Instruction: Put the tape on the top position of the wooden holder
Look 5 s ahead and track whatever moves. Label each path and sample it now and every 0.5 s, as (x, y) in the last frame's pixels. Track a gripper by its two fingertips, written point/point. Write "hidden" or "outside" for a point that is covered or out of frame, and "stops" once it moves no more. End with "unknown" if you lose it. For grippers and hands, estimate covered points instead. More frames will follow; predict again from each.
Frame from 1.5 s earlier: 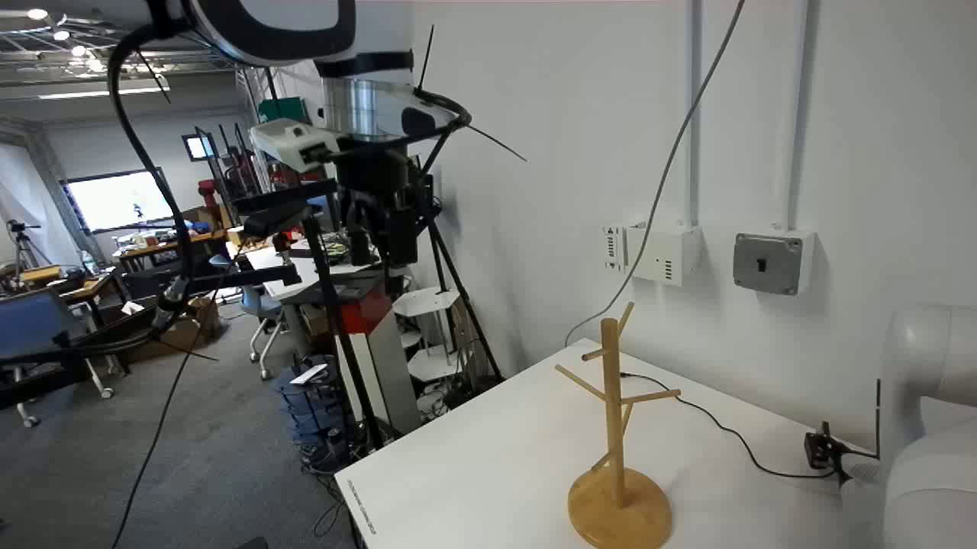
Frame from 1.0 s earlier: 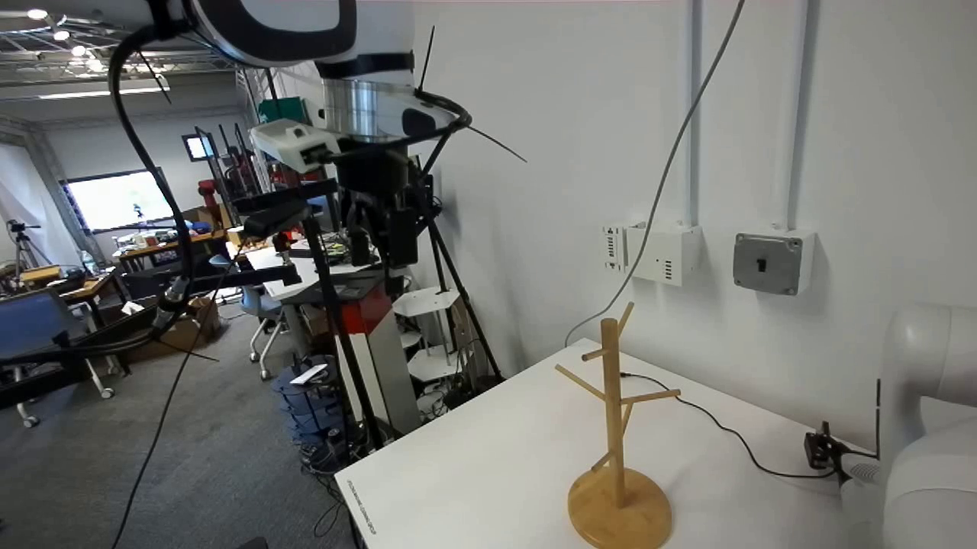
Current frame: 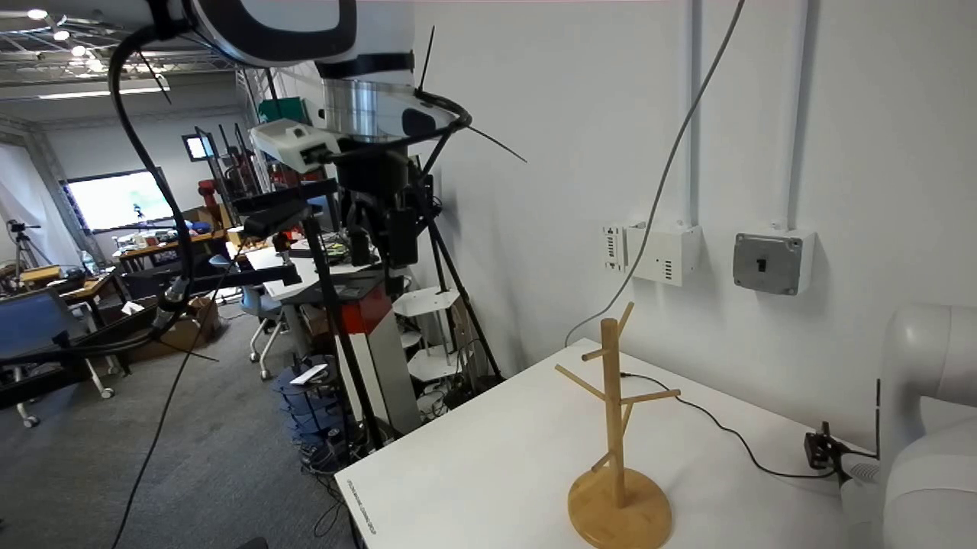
gripper: (395, 294)/(365, 268) (395, 294)/(365, 268) (396, 295)/(365, 269) (398, 329)/(368, 303) (416, 393)/(384, 364) (438, 431)/(403, 398) (437, 430)/(403, 396) (449, 422)/(412, 390) (452, 421)/(415, 392) (452, 422)/(415, 392) (455, 438)/(417, 406)

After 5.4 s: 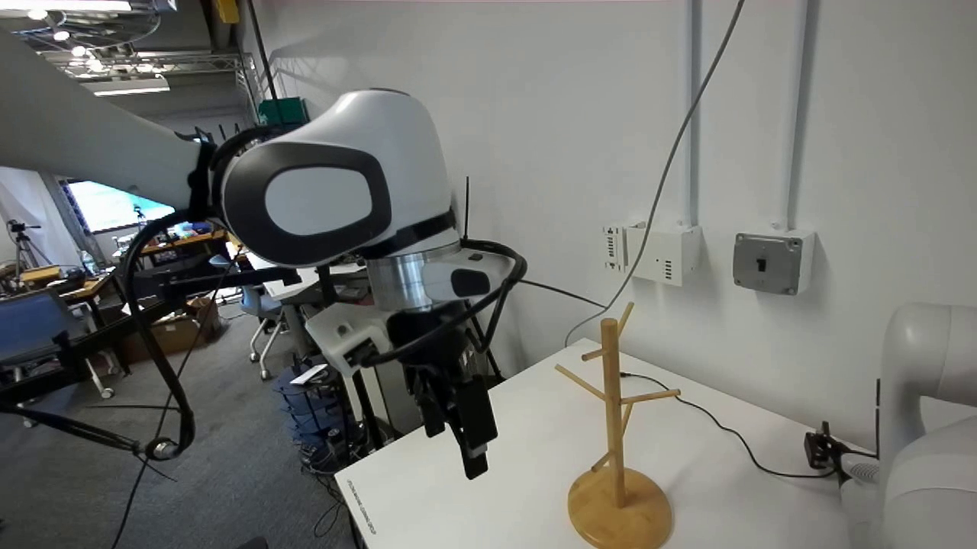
gripper: (476, 472)/(438, 436) (498, 536)/(459, 491) outside/(497, 514) outside/(493, 530) outside outside outside outside outside outside outside

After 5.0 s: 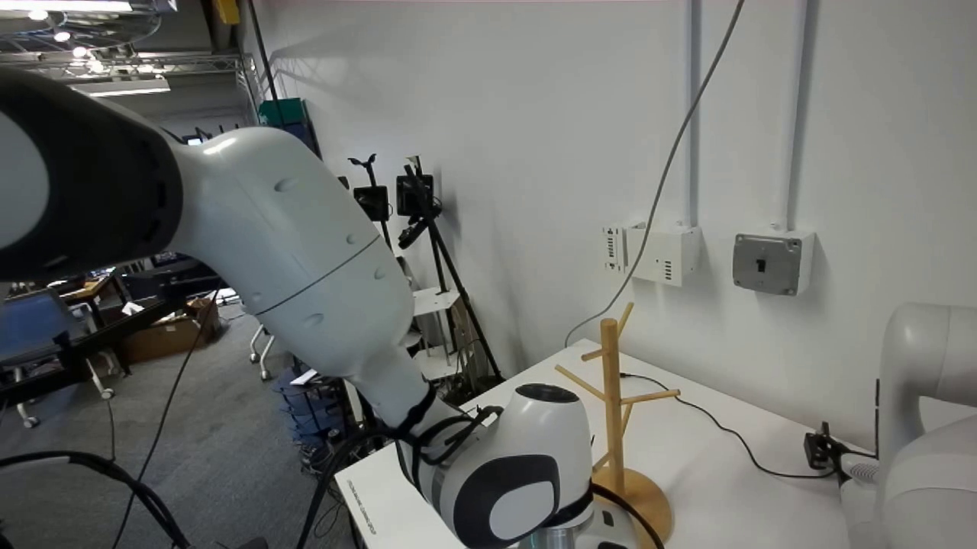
beige masking tape roll: hidden hidden hidden hidden (555, 544) (552, 508) (548, 471) (548, 434) (558, 398) (562, 380) (572, 374)
gripper: outside outside outside outside outside (491, 528)/(476, 524) (499, 472)/(484, 469) (526, 432)/(512, 431) (534, 397)/(520, 396) (538, 380)/(525, 380) (549, 371)/(536, 370)

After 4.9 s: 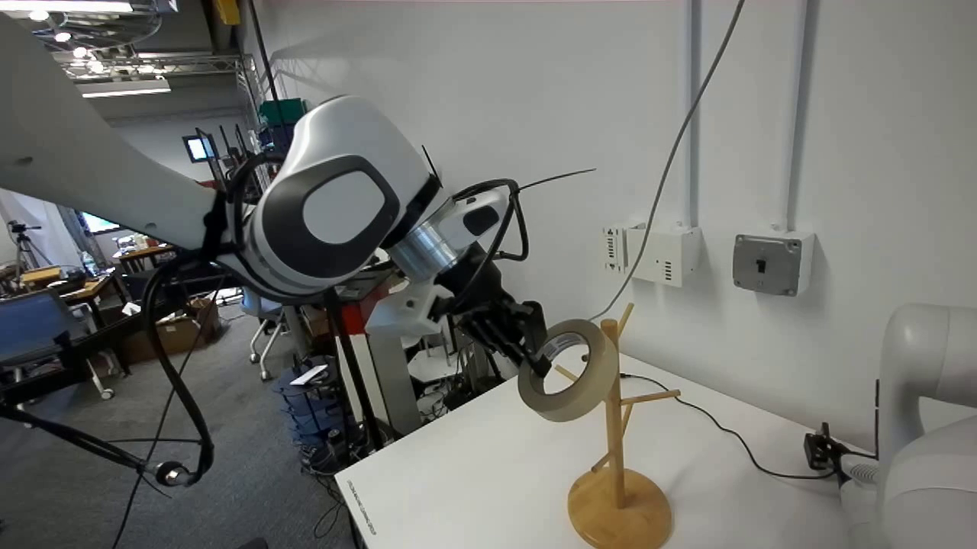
beige masking tape roll: (568, 371) (582, 384) (582, 380) (580, 378) (573, 380) (565, 374) (567, 369) (576, 376) (592, 377) (606, 372) (603, 372)
gripper: (545, 371)/(532, 370) (560, 382)/(548, 380) (565, 375)/(552, 373) (559, 373)/(547, 370) (552, 380)/(540, 376) (546, 366)/(534, 363) (545, 363)/(534, 360) (557, 377)/(546, 374) (568, 378)/(554, 375) (579, 384)/(541, 375) (575, 394)/(533, 383)

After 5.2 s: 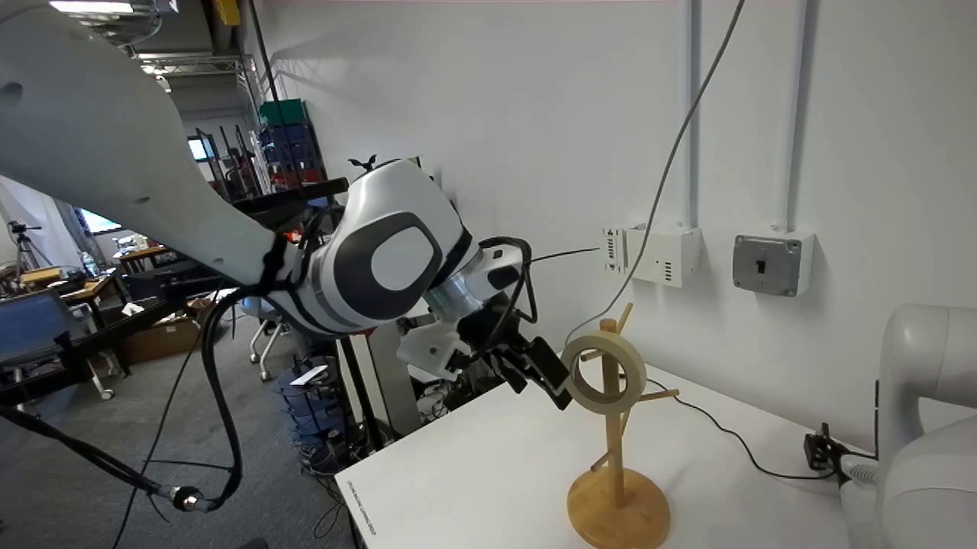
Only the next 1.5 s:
gripper: (564, 402)/(523, 388) (546, 375)/(507, 364) (538, 339)/(501, 332) (530, 338)/(493, 331)

